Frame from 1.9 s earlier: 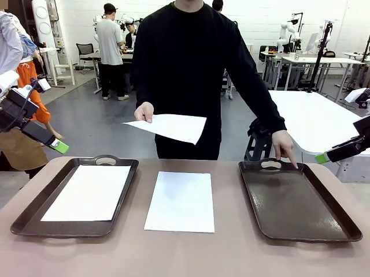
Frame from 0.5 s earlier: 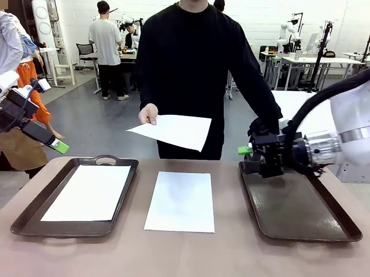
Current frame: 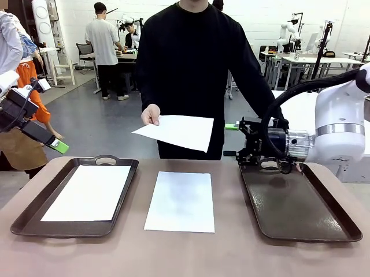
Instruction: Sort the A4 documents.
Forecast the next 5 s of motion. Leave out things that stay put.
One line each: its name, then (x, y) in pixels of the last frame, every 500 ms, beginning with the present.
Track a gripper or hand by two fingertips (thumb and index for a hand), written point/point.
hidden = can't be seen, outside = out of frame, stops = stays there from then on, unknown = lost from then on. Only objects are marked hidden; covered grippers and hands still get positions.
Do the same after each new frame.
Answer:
white A4 sheet: (179, 132) (181, 132) (183, 132) (182, 132) (182, 133) (180, 136) (179, 138) (186, 143) (191, 145) (194, 146) (216, 151)
hand on the left: (157, 125)/(149, 126) (159, 124)/(151, 126) (160, 125)/(153, 126) (160, 125)/(153, 126) (159, 126)/(153, 127) (156, 127)/(153, 129) (154, 128)/(153, 131) (153, 144)/(158, 144) (157, 156)/(155, 158) stops
robot's right gripper: (224, 154)/(226, 129) (209, 150)/(211, 124) (202, 150)/(205, 125) (199, 142)/(201, 123) (199, 136)/(200, 128) (200, 134)/(200, 132) (200, 134)/(200, 133) (200, 134)/(200, 134) (200, 134)/(200, 134) (200, 134)/(200, 134) (231, 138)/(231, 138)

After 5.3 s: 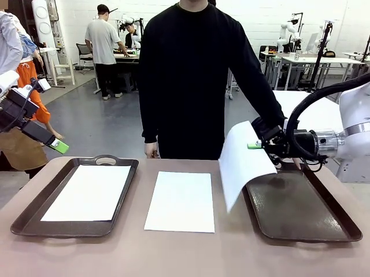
white A4 sheet: (242, 159) (252, 169) (263, 180) (272, 189) (285, 194) (287, 196) (284, 195) (284, 195) stops
hand on the right: (282, 159)/(301, 170) (284, 158)/(304, 168) (287, 157)/(306, 166) (288, 156)/(307, 165) (289, 156)/(308, 164) (287, 155)/(306, 164) (287, 155)/(306, 164) (287, 155)/(306, 164) (277, 154)/(295, 163) (234, 154)/(240, 157) (223, 157)/(226, 158)
robot's right gripper: (247, 148)/(247, 148) (254, 157)/(254, 157) (274, 170)/(274, 170) (286, 181)/(286, 181) (301, 187)/(301, 187) (302, 190)/(302, 189) (299, 188)/(298, 187) (304, 189)/(296, 182) (319, 183)/(303, 171) stops

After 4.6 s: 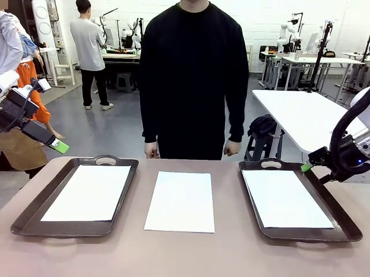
white A4 sheet: (182, 202) (182, 202) (182, 202) (182, 202) (182, 202) (182, 202) (182, 202) (182, 202) (181, 201) (181, 200) (179, 184)
hand on the left: (156, 155)/(154, 159) (156, 155)/(154, 159) (156, 155)/(155, 159) (157, 155)/(155, 159) (157, 155)/(155, 159) (156, 155)/(154, 159) (158, 152)/(158, 155) (160, 152)/(160, 158) (159, 165)/(156, 171) (163, 169)/(158, 171) (158, 161)/(153, 162)
hand on the right: (225, 154)/(228, 155) (223, 158)/(226, 159) (221, 157)/(224, 159) (222, 157)/(224, 159) (222, 157)/(224, 159) (221, 157)/(224, 159) (218, 153)/(220, 155) (213, 152)/(216, 158) (209, 163)/(215, 174) (206, 165)/(213, 177) (202, 158)/(210, 168)
robot's right gripper: (319, 183)/(302, 171) (320, 183)/(303, 170) (320, 183)/(303, 170) (320, 183)/(303, 170) (320, 149)/(309, 138) (316, 145)/(320, 136) (319, 129)/(323, 129) (308, 134)/(313, 137) stops

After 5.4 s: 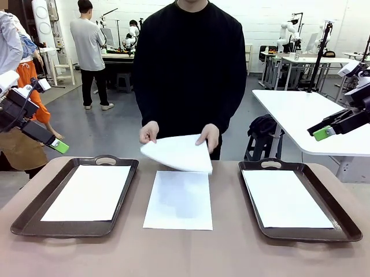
white A4 sheet: (179, 152) (170, 132) (172, 130) (171, 127) (168, 128) (165, 132) (163, 134) (163, 131) (167, 130) (170, 132) (173, 133)
hand on the left: (155, 142)/(148, 144) (155, 124)/(147, 128) (156, 122)/(148, 126) (157, 121)/(148, 124) (153, 123)/(145, 125) (148, 125)/(141, 127) (147, 126)/(140, 127) (150, 122)/(142, 123) (152, 121)/(145, 123) (154, 122)/(146, 124) (155, 123)/(147, 125)
hand on the right: (197, 144)/(206, 149) (194, 129)/(203, 132) (195, 125)/(204, 129) (195, 122)/(204, 127) (210, 129)/(220, 134) (251, 146)/(266, 153) (276, 157)/(295, 165) stops
robot's right gripper: (309, 134)/(314, 137) (309, 134)/(314, 137) (309, 134)/(314, 137) (309, 134)/(314, 137) (309, 134)/(314, 137) (309, 134)/(314, 137) (309, 134)/(314, 137) (309, 134)/(314, 137) (285, 136)/(286, 131) (247, 141)/(250, 120) (221, 147)/(222, 122)

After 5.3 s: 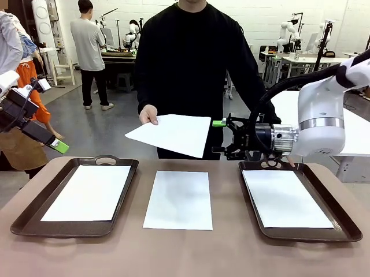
white A4 sheet: (175, 134) (177, 135) (179, 135) (180, 135) (180, 135) (180, 134) (180, 137) (180, 139) (180, 139) (180, 139) (207, 150)
hand on the left: (156, 124)/(148, 125) (159, 125)/(150, 126) (160, 124)/(152, 126) (160, 124)/(152, 126) (160, 124)/(152, 126) (160, 123)/(152, 125) (158, 126)/(154, 130) (155, 142)/(154, 147) (152, 149)/(151, 154) (156, 154)/(153, 157) (153, 154)/(151, 158)
robot's right gripper: (212, 149)/(213, 124) (204, 141)/(207, 117) (196, 145)/(198, 120) (195, 140)/(197, 122) (196, 133)/(196, 129) (197, 131)/(197, 131) (198, 132)/(198, 131) (198, 132)/(198, 132) (198, 132)/(198, 132) (198, 132)/(198, 132) (225, 139)/(225, 139)

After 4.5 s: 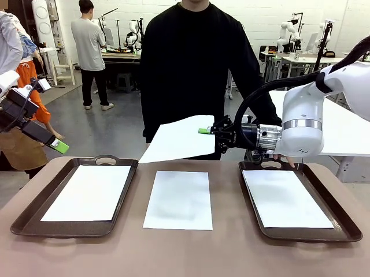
white A4 sheet: (180, 139) (207, 150) (232, 161) (258, 172) (270, 180) (279, 186) (287, 192) (290, 194) (292, 195) stops
hand on the right: (275, 159)/(294, 167) (277, 159)/(295, 167) (279, 158)/(296, 165) (280, 157)/(297, 163) (280, 156)/(297, 161) (279, 155)/(297, 160) (279, 154)/(297, 159) (280, 153)/(297, 159) (270, 145)/(283, 150) (235, 144)/(239, 146) (224, 153)/(226, 156)
robot's right gripper: (198, 132)/(198, 132) (225, 139)/(225, 139) (263, 148)/(263, 147) (270, 161)/(270, 161) (282, 171)/(282, 171) (292, 179)/(292, 179) (296, 182)/(295, 181) (303, 187)/(296, 180) (313, 184)/(300, 175) (318, 178)/(303, 170) (318, 178)/(302, 170)

